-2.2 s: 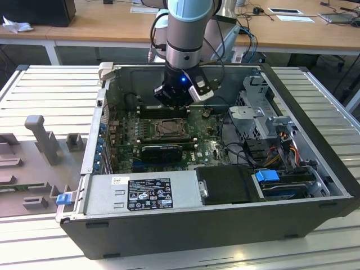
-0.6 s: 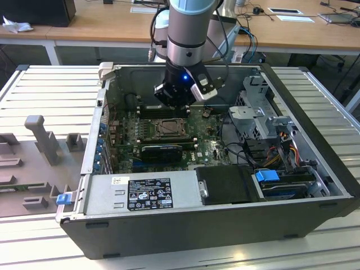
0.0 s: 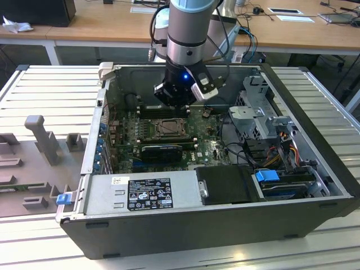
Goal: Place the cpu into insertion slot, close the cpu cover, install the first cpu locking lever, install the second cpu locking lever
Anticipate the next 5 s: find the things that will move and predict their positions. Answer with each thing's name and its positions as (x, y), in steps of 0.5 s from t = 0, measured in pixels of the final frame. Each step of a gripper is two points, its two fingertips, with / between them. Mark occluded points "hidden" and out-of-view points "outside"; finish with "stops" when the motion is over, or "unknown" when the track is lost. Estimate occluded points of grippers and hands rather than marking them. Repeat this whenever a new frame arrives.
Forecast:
gripper: (177, 115)/(176, 115) (177, 121)/(177, 121) (177, 125)/(177, 125) (176, 131)/(176, 131) (162, 133)/(162, 133) (162, 135)/(161, 135) (159, 135)/(159, 135) (157, 135)/(157, 135) stops

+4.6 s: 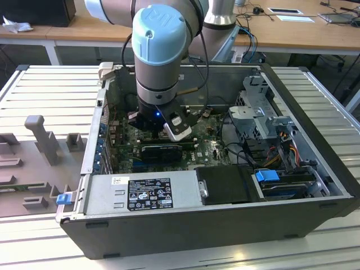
gripper: (155, 136)/(155, 136) (156, 137)/(155, 137) (155, 137)/(155, 137) (155, 135)/(155, 135) (155, 126)/(155, 126) (157, 121)/(157, 121) (164, 122)/(163, 122) (164, 127)/(164, 127) (164, 129)/(164, 129) (161, 132)/(161, 132) (159, 135)/(159, 135)

